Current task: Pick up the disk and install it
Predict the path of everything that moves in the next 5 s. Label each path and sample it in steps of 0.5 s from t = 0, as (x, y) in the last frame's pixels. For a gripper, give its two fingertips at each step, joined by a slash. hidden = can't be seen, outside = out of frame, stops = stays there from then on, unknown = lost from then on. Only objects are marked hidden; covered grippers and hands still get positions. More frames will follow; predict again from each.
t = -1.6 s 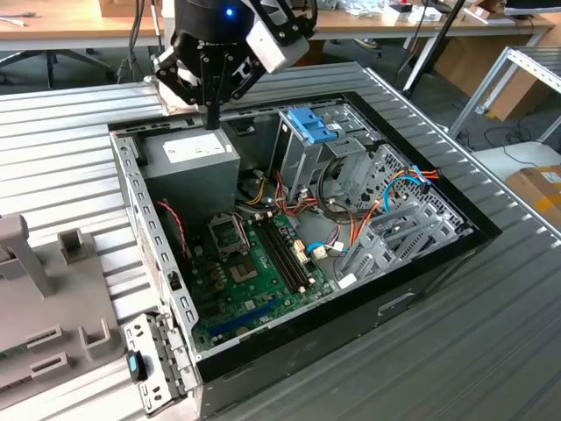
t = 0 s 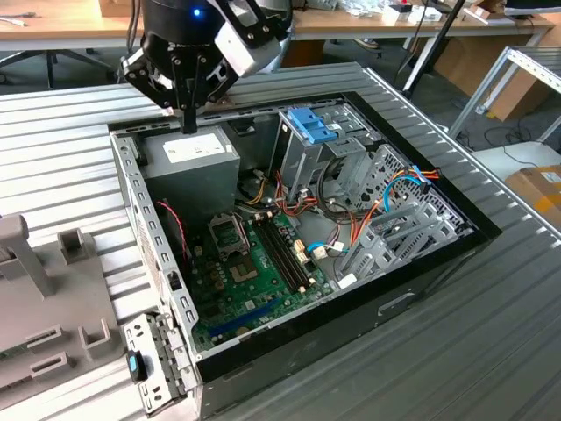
gripper: (192, 132)/(192, 132) (183, 133)/(183, 134) (169, 136)/(168, 136) (152, 139)/(151, 139) (131, 143)/(130, 143) (113, 146)/(113, 147) (99, 149)/(99, 149) (84, 152)/(83, 152) (69, 155)/(68, 155) (54, 158)/(53, 158) (43, 160)/(43, 160)

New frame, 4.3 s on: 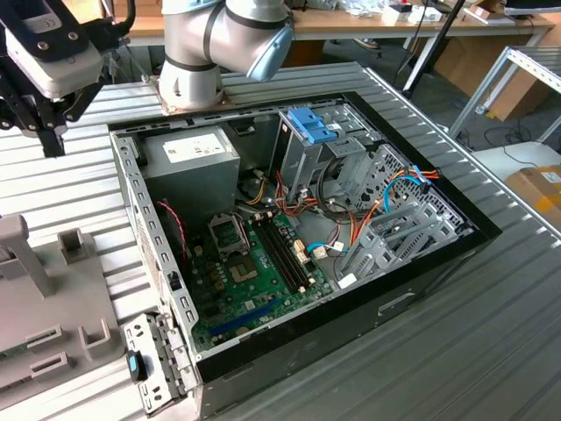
gripper: (62, 156)/(61, 156) (48, 159)/(47, 159) (42, 160)/(41, 160) (33, 161)/(33, 162) (31, 162)/(30, 162) (15, 165)/(14, 165) outside outside outside outside outside

